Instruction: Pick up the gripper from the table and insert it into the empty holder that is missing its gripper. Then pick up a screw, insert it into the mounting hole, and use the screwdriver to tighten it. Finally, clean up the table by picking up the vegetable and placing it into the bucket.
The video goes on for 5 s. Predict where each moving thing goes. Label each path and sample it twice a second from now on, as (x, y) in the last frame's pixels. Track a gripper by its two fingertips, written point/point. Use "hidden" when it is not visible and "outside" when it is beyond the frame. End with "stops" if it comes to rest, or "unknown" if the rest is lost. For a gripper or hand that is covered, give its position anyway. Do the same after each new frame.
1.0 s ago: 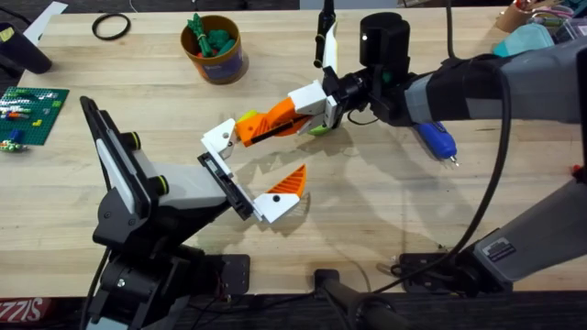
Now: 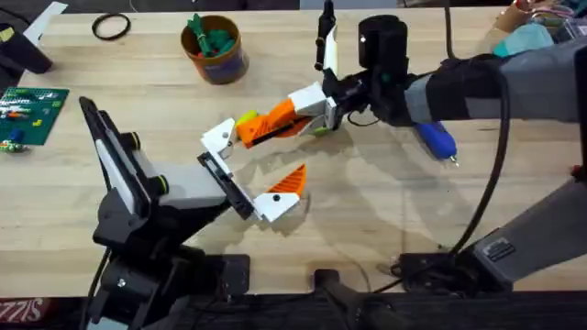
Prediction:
orange gripper finger: (263, 129) (262, 130) (262, 129) (259, 132) (260, 130) (260, 132) (260, 135) (259, 139) (257, 142) (260, 147) (266, 153)
left gripper: (293, 124)/(305, 163) (293, 125)/(305, 164) (293, 124)/(305, 164) (289, 126)/(303, 162) (288, 123)/(306, 167) (289, 126)/(307, 170) (288, 129)/(308, 174) (286, 133)/(309, 178) (284, 138)/(310, 182) (287, 144)/(313, 190) (293, 151)/(318, 201)
right gripper: (255, 132)/(263, 139) (257, 133)/(264, 140) (256, 133)/(263, 139) (251, 136)/(259, 142) (249, 134)/(258, 141) (249, 136)/(257, 142) (247, 139)/(256, 145) (246, 142)/(254, 149) (244, 146)/(252, 153) (247, 141)/(255, 154) (254, 130)/(261, 154)

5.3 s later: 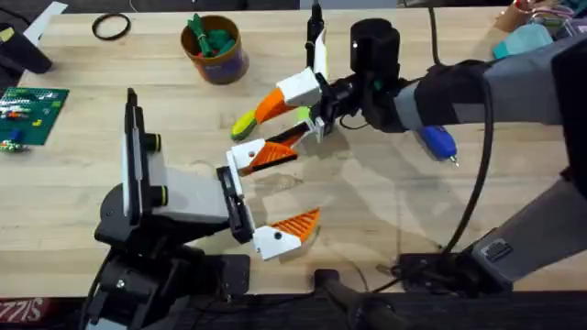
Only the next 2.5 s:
right gripper: (258, 123)/(265, 154) (270, 135)/(276, 163) (278, 140)/(283, 164) (273, 142)/(279, 163) (267, 144)/(275, 162) (264, 146)/(272, 161)

